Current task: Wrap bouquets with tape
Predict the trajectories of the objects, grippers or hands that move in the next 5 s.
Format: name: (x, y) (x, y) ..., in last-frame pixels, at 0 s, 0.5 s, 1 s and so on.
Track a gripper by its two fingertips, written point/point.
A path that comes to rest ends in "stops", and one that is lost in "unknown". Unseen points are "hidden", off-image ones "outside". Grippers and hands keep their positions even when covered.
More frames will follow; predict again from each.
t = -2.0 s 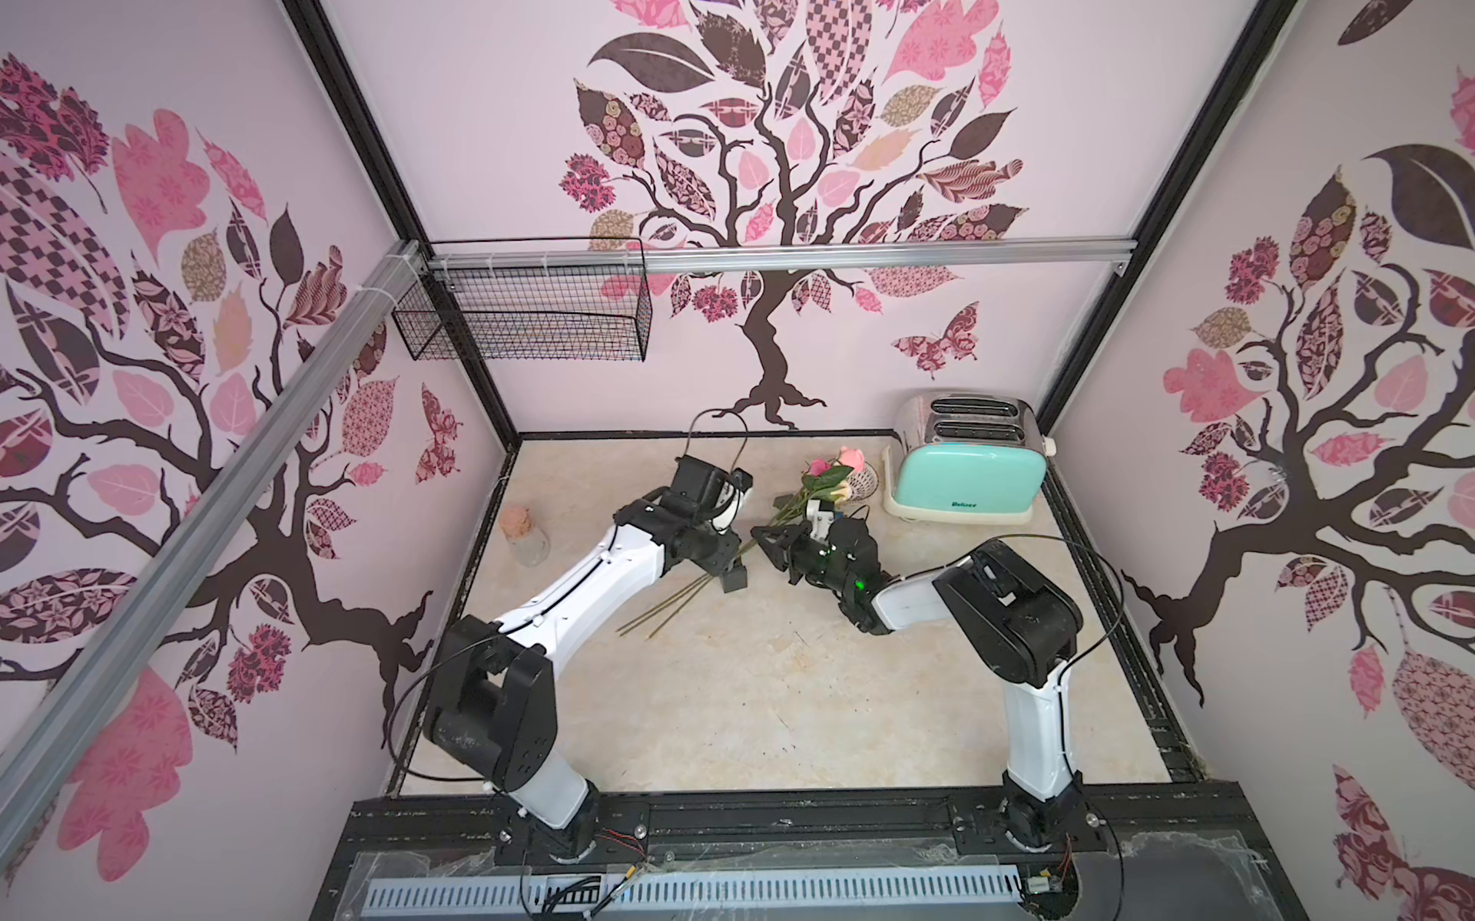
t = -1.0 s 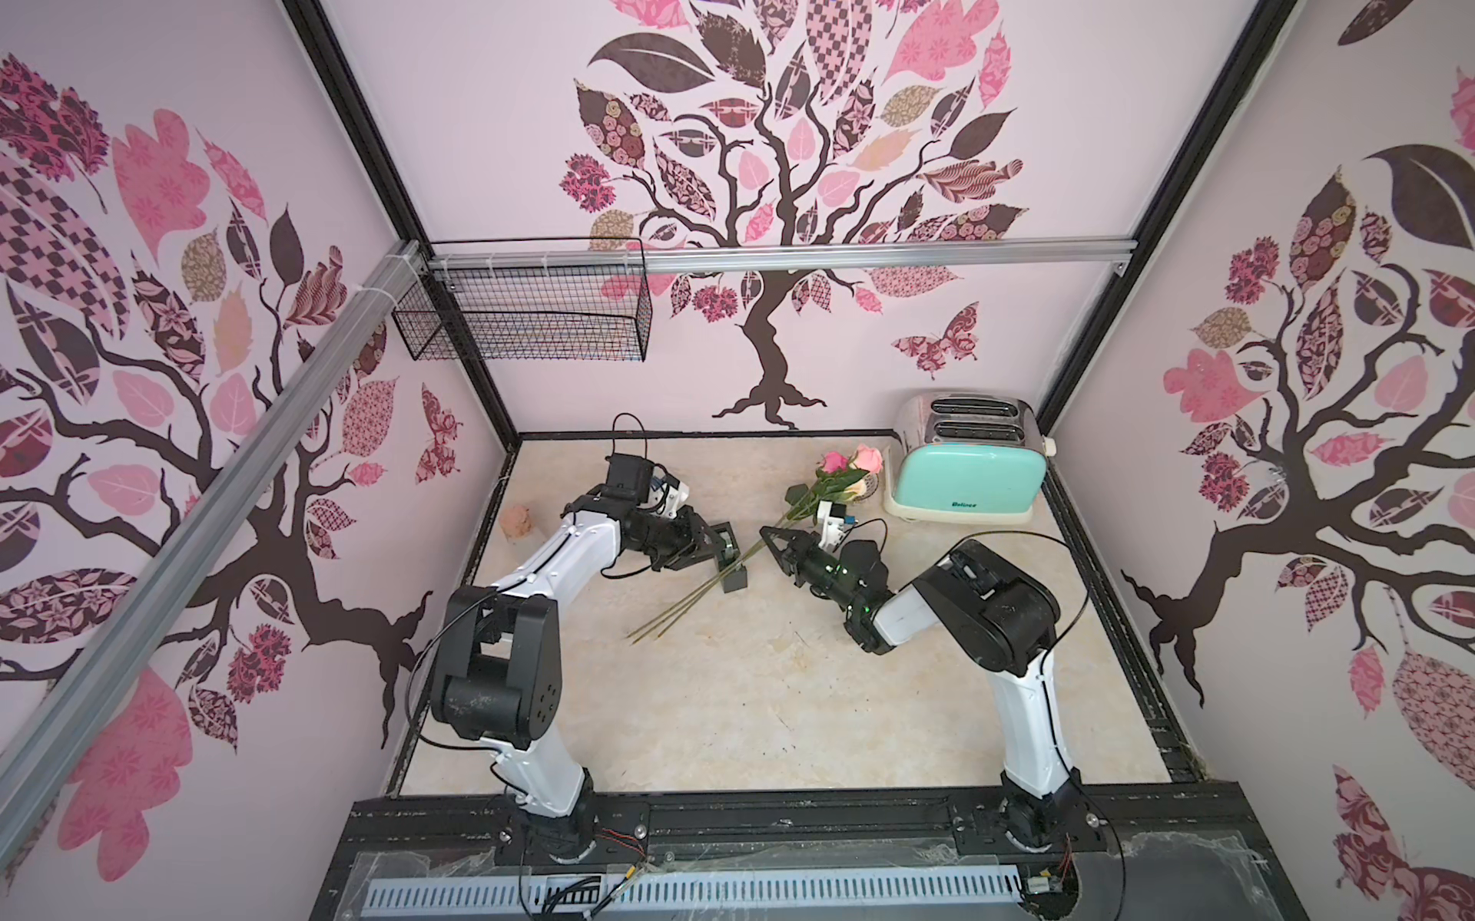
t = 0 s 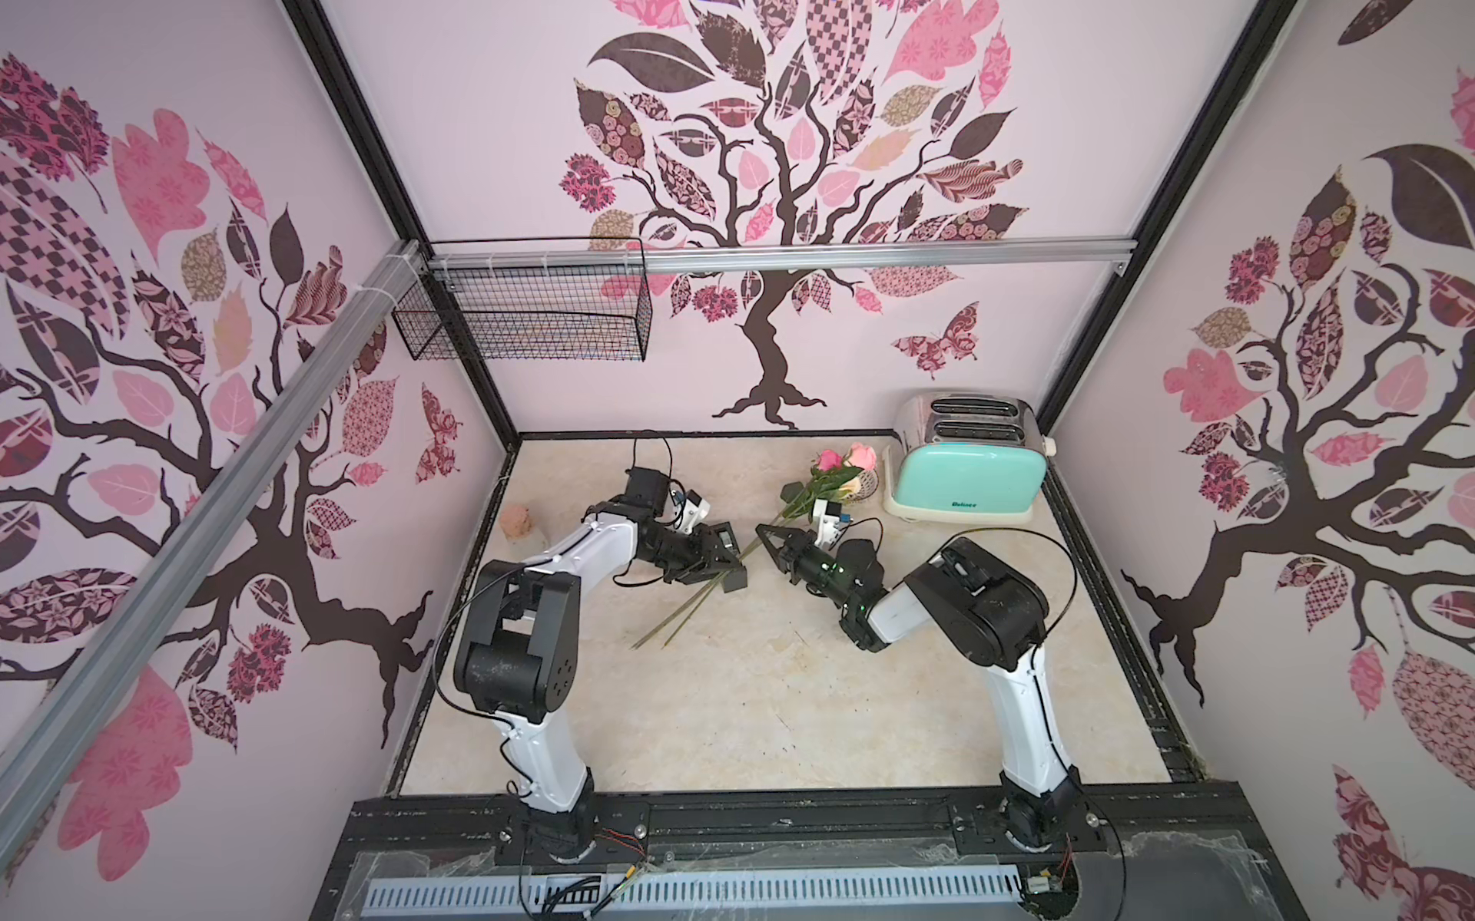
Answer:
robot's left gripper: (727, 572)/(738, 566) (730, 586)/(740, 581) (726, 583)/(736, 584) (729, 588)/(732, 589) (721, 587)/(723, 587) (729, 586)/(731, 587) (727, 580)/(729, 582) (684, 544)/(707, 549) (692, 557)/(710, 551) (728, 572)/(743, 566) (737, 572)/(749, 566)
robot's right gripper: (757, 527)/(758, 529) (756, 532)/(756, 534) (755, 533)/(756, 534) (754, 536)/(754, 537) (751, 531)/(754, 545) (747, 547)/(752, 561) (740, 548)/(741, 551) (749, 541)/(750, 543) (760, 525)/(760, 526) stops

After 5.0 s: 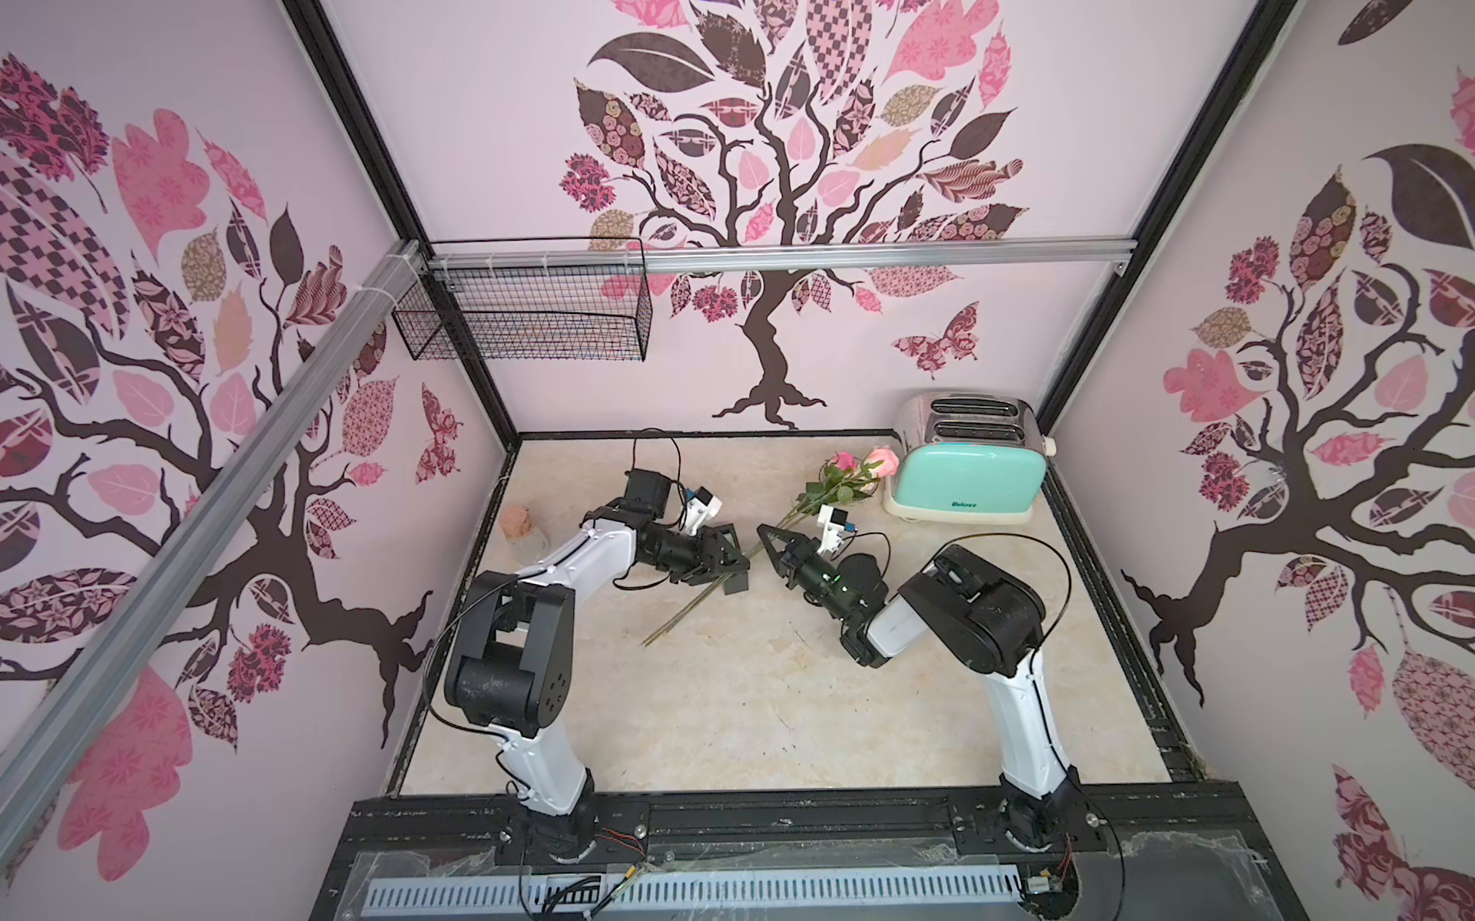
robot's left gripper: (737, 572)/(749, 566) (744, 574)/(745, 574) (738, 578)/(740, 578) (739, 584)/(741, 585) (732, 584)/(733, 585) (731, 584)/(732, 585) (732, 584)/(734, 585) (693, 542)/(714, 544) (721, 575)/(737, 571) (739, 577)/(747, 574) (745, 583)/(746, 583)
robot's right gripper: (759, 527)/(759, 529) (759, 530)/(759, 531) (757, 537)/(758, 549) (745, 550)/(749, 563) (741, 559)/(745, 572) (735, 564)/(738, 572) (738, 564)/(738, 567) (746, 556)/(746, 558) (751, 548)/(751, 550) (750, 546)/(750, 548) (753, 548)/(755, 561)

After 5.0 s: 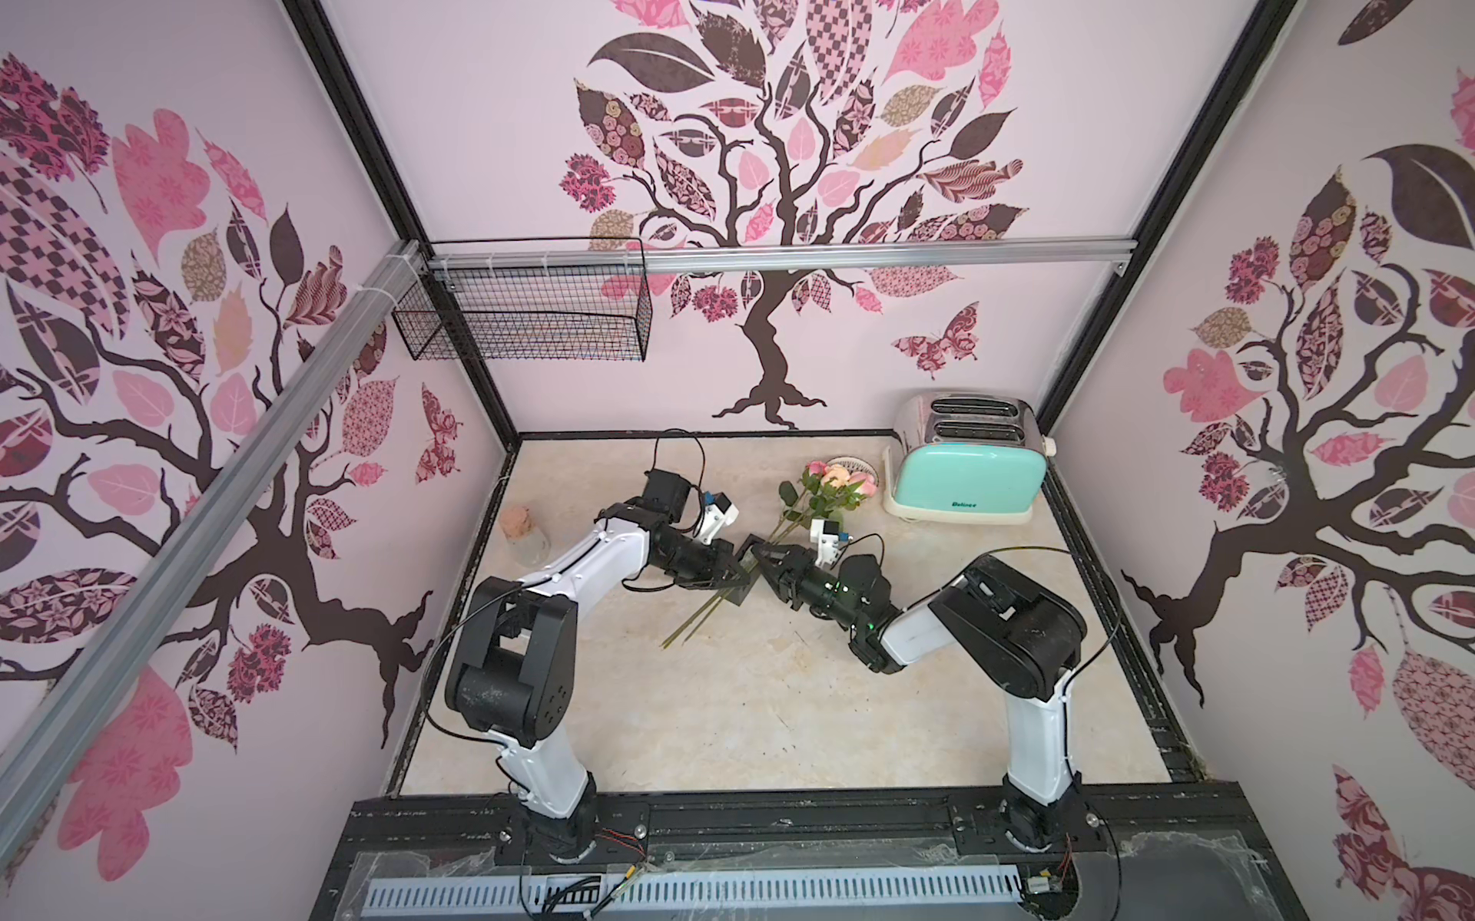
pink rose bouquet: (784, 534) (779, 538) (777, 543) (778, 538) (779, 532) (782, 533) (766, 533) (754, 530) (760, 532) (763, 536) (765, 552)
robot's left gripper: (745, 582)/(747, 582) (735, 585)/(737, 585) (738, 590)/(739, 591) (735, 591)/(737, 592) (715, 571)/(734, 571) (743, 584)/(751, 582) (740, 578)/(742, 578) (735, 565)/(737, 565) (736, 565)/(737, 565) (739, 570)/(741, 570) (731, 588)/(732, 589)
robot's right gripper: (753, 548)/(755, 559) (754, 557)/(758, 571) (742, 561)/(745, 570) (739, 565)/(740, 568) (746, 553)/(747, 555) (748, 558)/(749, 559) (756, 566)/(759, 578) (778, 583)/(779, 583) (748, 539)/(749, 540) (777, 573)/(781, 577) (793, 550)/(800, 567)

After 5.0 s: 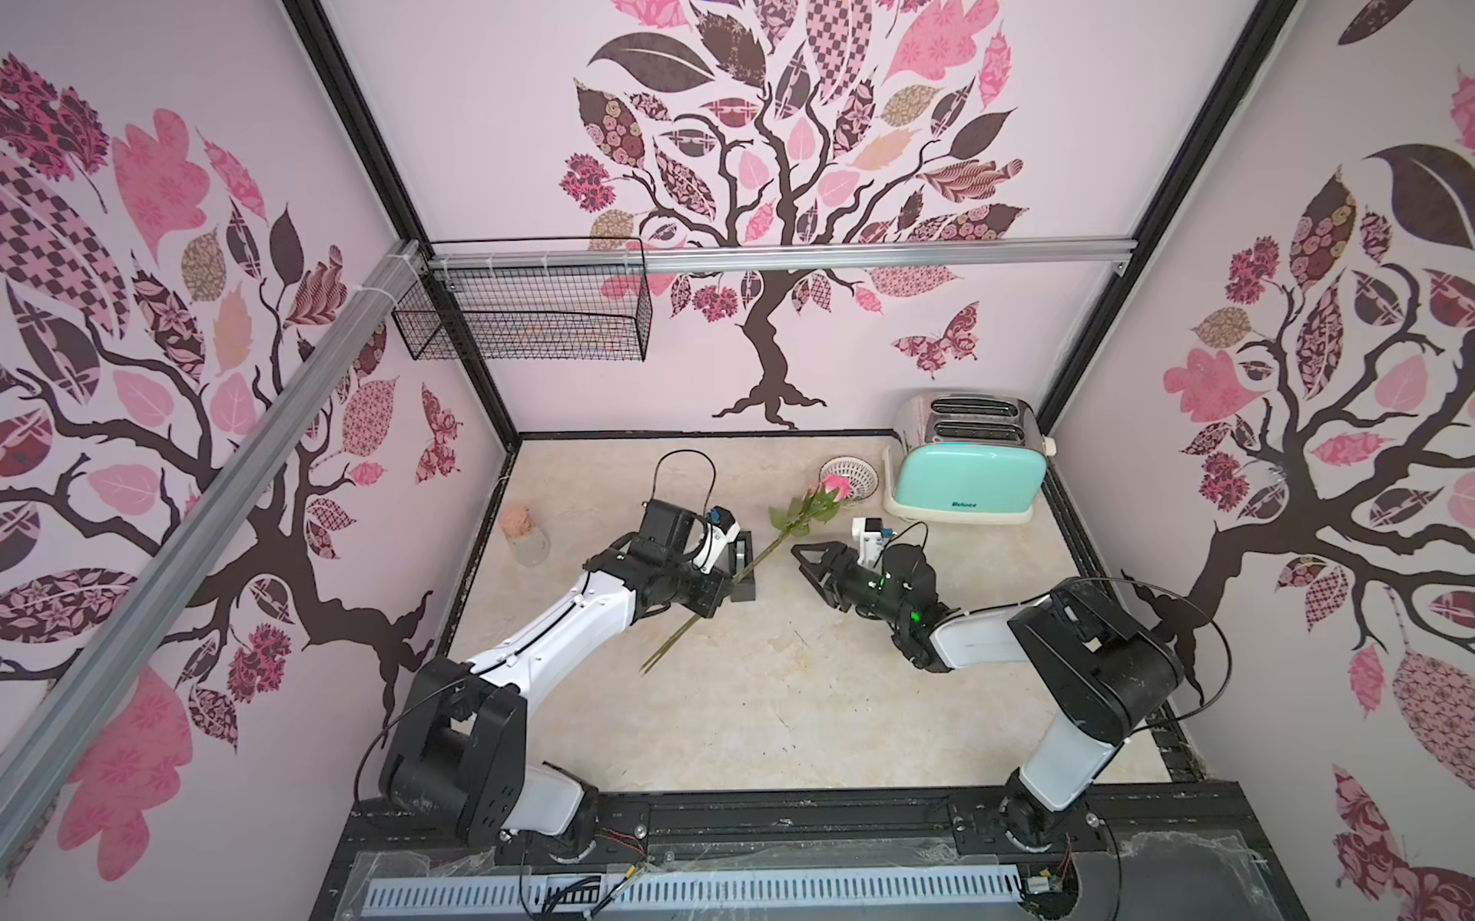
pink rose bouquet: (765, 553) (770, 550) (772, 555) (774, 557) (778, 553) (783, 549) (786, 545) (789, 543) (791, 541) (796, 541) (792, 556)
robot's left gripper: (729, 588)/(730, 589) (733, 583)/(734, 584) (735, 589)/(736, 591) (731, 587)/(742, 599) (729, 579)/(746, 582) (746, 595)/(748, 595) (736, 598)/(738, 599) (736, 603)/(737, 605) (716, 569)/(735, 574) (750, 601)/(758, 599) (757, 607)/(758, 607)
robot's right gripper: (792, 550)/(799, 567) (764, 551)/(769, 567) (760, 559)/(762, 564) (760, 562)/(761, 564) (767, 551)/(767, 552) (772, 548)/(772, 550) (766, 559)/(771, 573) (764, 562)/(764, 564) (770, 558)/(770, 559) (771, 552)/(771, 553) (771, 555)/(774, 565)

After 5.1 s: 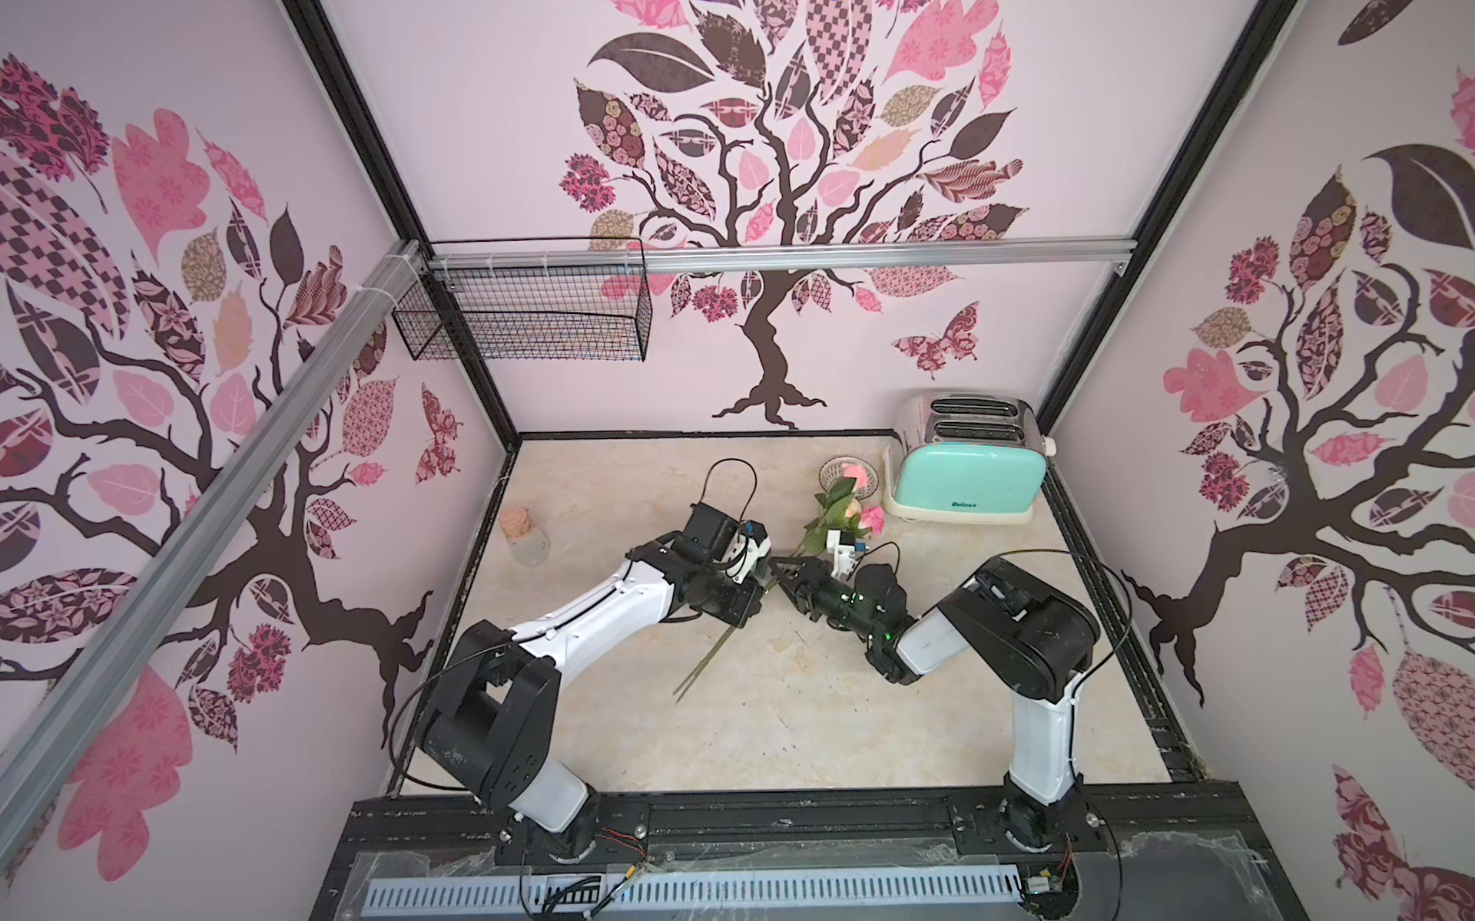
robot's left gripper: (755, 608)/(757, 609) (741, 600)/(742, 602) (718, 572)/(740, 585) (732, 579)/(749, 572) (760, 612)/(765, 610) (757, 621)/(759, 621) (740, 612)/(742, 614) (728, 597)/(748, 607) (752, 613)/(768, 608) (760, 611)/(761, 611) (753, 614)/(754, 616)

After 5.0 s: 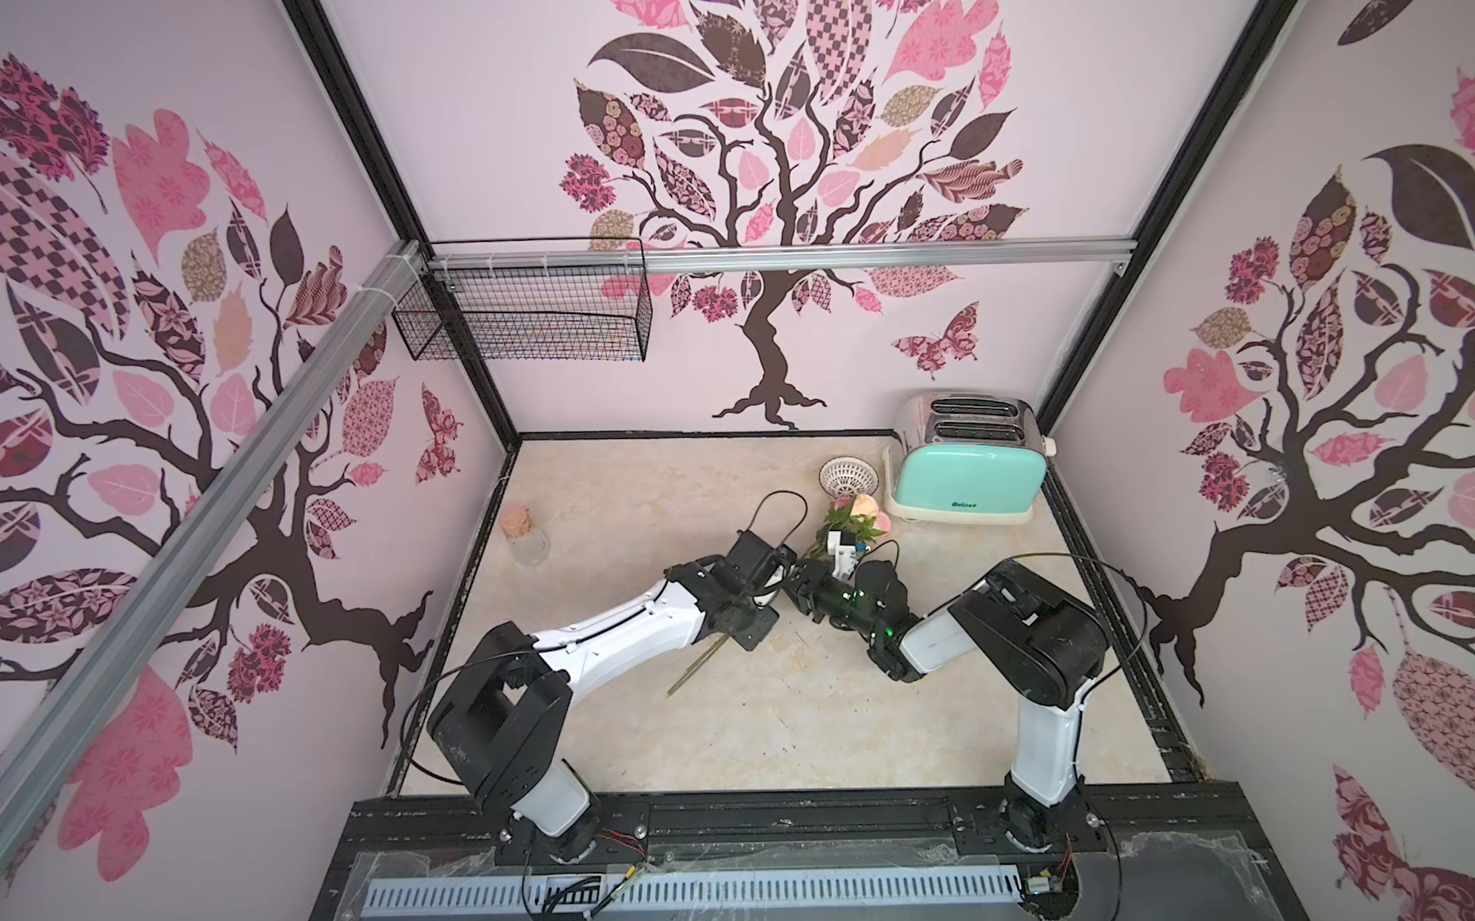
pink rose bouquet: (793, 573) (786, 569) (793, 560) (790, 564) (786, 571) (790, 564) (798, 571) (807, 577) (825, 591) stops
robot's left gripper: (753, 615)/(754, 616) (739, 601)/(755, 613) (757, 609)/(772, 608) (760, 607)/(762, 608) (748, 608)/(749, 609) (719, 581)/(741, 589) (706, 588)/(719, 584) (742, 600)/(754, 597) (751, 602)/(764, 599) (756, 598)/(769, 594) (768, 622)/(776, 619)
robot's right gripper: (771, 564)/(774, 573) (770, 566)/(770, 567) (772, 558)/(773, 560) (773, 557)/(776, 568) (770, 565)/(771, 568) (776, 557)/(776, 559) (782, 569)/(782, 571) (786, 574)/(786, 575) (809, 586)/(809, 588) (805, 597)/(805, 599) (802, 597)/(802, 598)

